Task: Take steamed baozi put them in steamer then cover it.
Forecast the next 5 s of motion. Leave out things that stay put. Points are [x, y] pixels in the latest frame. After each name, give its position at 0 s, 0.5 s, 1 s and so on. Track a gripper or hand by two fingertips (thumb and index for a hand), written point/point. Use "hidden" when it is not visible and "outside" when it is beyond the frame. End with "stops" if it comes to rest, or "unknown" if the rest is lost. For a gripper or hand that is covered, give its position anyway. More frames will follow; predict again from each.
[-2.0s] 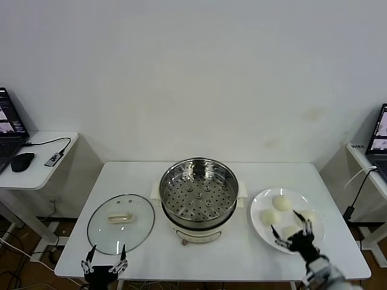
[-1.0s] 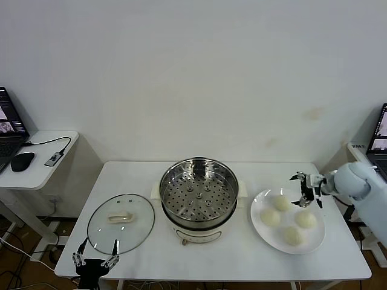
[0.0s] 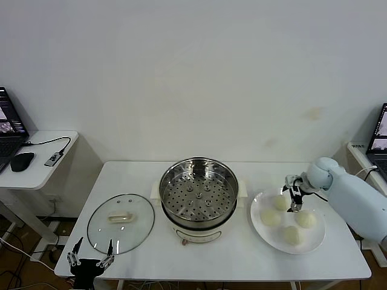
white baozi: [282, 203] [281, 202] [281, 201] [276, 177] [245, 156] [216, 159] [200, 171] [196, 175] stops
robot's left gripper: [83, 237]/[112, 239] [83, 236]/[112, 239] [82, 236]/[111, 238] [84, 231]/[113, 233] [86, 229]/[114, 228] [82, 228]/[111, 226] [81, 225]/[109, 223] [81, 225]/[110, 222] [82, 224]/[110, 222] [84, 221]/[113, 220] [84, 222]/[113, 221]
robot's right gripper: [284, 193]/[287, 212] [283, 196]/[285, 211] [284, 193]/[287, 207] [276, 163]/[279, 177] [228, 145]/[233, 160] [198, 165]/[210, 176] [192, 170]/[205, 177] [187, 171]/[206, 178] [202, 156]/[221, 171] [255, 163]/[268, 185] [275, 187]/[286, 209]

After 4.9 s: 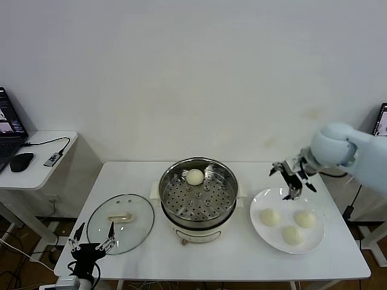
white baozi: [270, 217] [270, 217] [270, 217] [270, 217] [270, 217] [270, 190] [236, 169] [200, 173] [176, 188] [176, 192] [176, 192]
robot's left gripper: [85, 222]/[113, 221] [80, 223]/[109, 222] [78, 223]/[107, 222] [78, 224]/[106, 222] [76, 223]/[105, 222] [78, 220]/[107, 219] [77, 217]/[106, 216] [72, 217]/[102, 216] [74, 216]/[103, 215] [74, 217]/[104, 215] [77, 216]/[107, 215]
robot's right gripper: [274, 183]/[285, 205] [276, 197]/[285, 219] [271, 206]/[279, 227] [268, 208]/[274, 227] [272, 210]/[276, 224] [272, 179]/[276, 193] [226, 157]/[229, 173] [185, 171]/[187, 186] [176, 183]/[178, 197] [179, 177]/[182, 198] [222, 166]/[230, 189]

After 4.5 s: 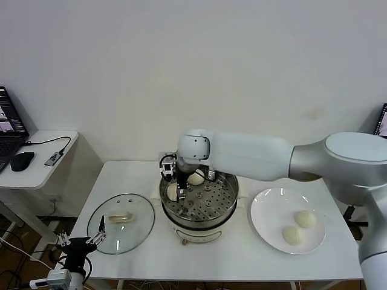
white baozi: [293, 236] [293, 236] [293, 236] [293, 236] [293, 236] [293, 234] [292, 224] [281, 184] [231, 169] [201, 187] [195, 200]
robot's left gripper: [74, 217]/[104, 215] [77, 216]/[107, 215] [81, 219]/[111, 219] [80, 221]/[110, 221] [78, 222]/[108, 221] [77, 222]/[107, 221] [78, 220]/[108, 219] [79, 217]/[109, 216] [77, 215]/[107, 214] [71, 214]/[102, 212] [71, 214]/[102, 212]
robot's right gripper: [179, 177]/[182, 198] [222, 166]/[230, 189] [274, 186]/[284, 210] [294, 212]/[304, 235] [296, 224]/[305, 247] [292, 226]/[298, 246] [292, 219]/[296, 234] [274, 171]/[278, 186] [221, 160]/[228, 176] [191, 184]/[205, 196] [186, 200]/[203, 207]

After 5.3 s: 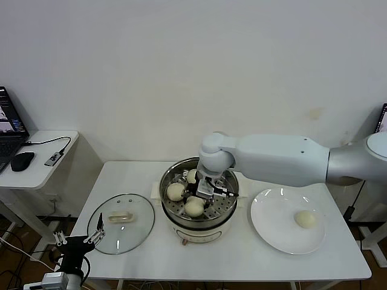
white baozi: [305, 219] [305, 219] [305, 219] [305, 219] [305, 219] [305, 219] [305, 219] [306, 215] [278, 198] [242, 178] [212, 175]
robot's left gripper: [71, 214]/[102, 212] [72, 212]/[103, 211] [75, 210]/[105, 209] [79, 211]/[109, 211] [76, 214]/[106, 214] [73, 214]/[104, 214] [71, 215]/[102, 214] [71, 215]/[101, 214] [75, 211]/[106, 211] [79, 209]/[109, 208] [79, 209]/[109, 208]
robot's right gripper: [186, 205]/[205, 211] [192, 192]/[215, 201] [230, 170]/[246, 190] [283, 180]/[293, 203] [306, 199]/[314, 221] [309, 207]/[316, 229] [304, 209]/[310, 229] [305, 210]/[309, 224] [295, 185]/[299, 199] [245, 154]/[248, 169] [214, 169]/[215, 184]

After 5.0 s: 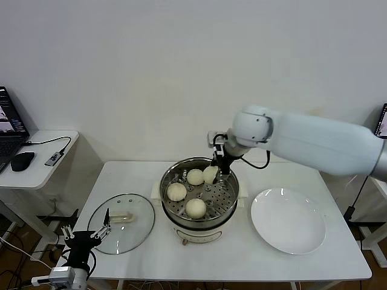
white baozi: [212, 175] [214, 187] stops
robot's left gripper: [79, 209]/[109, 208] [79, 208]/[109, 208] [80, 208]/[110, 207] [81, 207]/[110, 206] [86, 209]/[115, 209] [89, 207]/[118, 212] [97, 215]/[114, 229] [110, 212]/[116, 227] [114, 201]/[118, 216] [115, 195]/[118, 210] [115, 194]/[120, 208]
robot's right gripper: [214, 169]/[215, 184] [217, 180]/[218, 195] [217, 178]/[219, 198] [217, 166]/[217, 189] [218, 152]/[208, 175] [258, 156]/[236, 171] [329, 191]/[301, 193] [361, 218]/[329, 214] [362, 228]/[330, 223] [356, 231]/[325, 227] [350, 232]/[319, 229]

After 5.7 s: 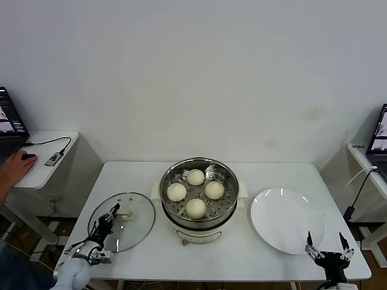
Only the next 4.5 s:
glass lid with cream handle: [122, 222] [107, 217] [92, 208] [119, 193] [156, 184] [180, 185] [195, 188] [197, 189] stops
human hand: [15, 154]/[27, 152] [15, 153]/[27, 150] [8, 156]/[18, 154] [4, 157]/[13, 156] [8, 155]/[21, 152] [16, 156]/[32, 153] stops
robot's left gripper: [119, 201]/[120, 204] [110, 199]/[111, 201] [87, 185]/[88, 186] [107, 160]/[108, 162] [151, 157]/[152, 159] [177, 157]/[177, 159] [193, 160]/[194, 162] [198, 164]/[198, 166] [199, 165]/[200, 166] [199, 164]/[200, 175]
robot's right gripper: [340, 233]/[310, 230] [329, 230]/[301, 229] [318, 226]/[290, 227] [309, 225]/[282, 227] [305, 227]/[278, 229] [303, 230]/[277, 233] [302, 232]/[277, 234] stops

